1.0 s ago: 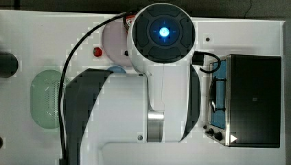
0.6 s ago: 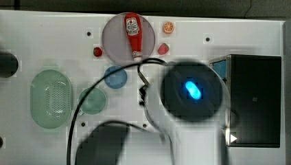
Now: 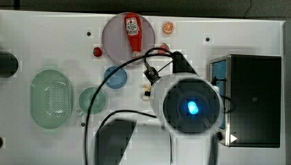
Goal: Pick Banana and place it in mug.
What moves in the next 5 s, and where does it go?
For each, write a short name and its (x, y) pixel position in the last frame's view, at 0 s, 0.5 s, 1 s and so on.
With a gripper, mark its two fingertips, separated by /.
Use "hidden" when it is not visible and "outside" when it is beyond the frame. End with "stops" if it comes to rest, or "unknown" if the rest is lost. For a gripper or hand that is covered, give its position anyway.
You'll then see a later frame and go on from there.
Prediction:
peeled yellow toy banana: (150, 92) (150, 92) (150, 92) (150, 92) (150, 92) (153, 90) (156, 87) (158, 84) hidden hidden (78, 104)
gripper: (171, 103)/(153, 80) (163, 111)/(148, 95) (160, 104)/(146, 90) (162, 111)/(149, 97) (156, 103)/(148, 94) (154, 102)/(147, 95) (158, 99)/(150, 91) (162, 101)/(152, 90) (121, 107)/(111, 97) (70, 121)/(60, 112) (74, 118)/(68, 110)

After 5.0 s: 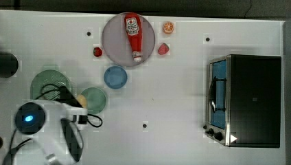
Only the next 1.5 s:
peeled yellow toy banana: (78, 104) (94, 100) hidden (94, 100)
gripper: (76, 119)/(70, 111) (93, 116)/(84, 103) (96, 110)/(85, 92) (102, 116)/(88, 93)

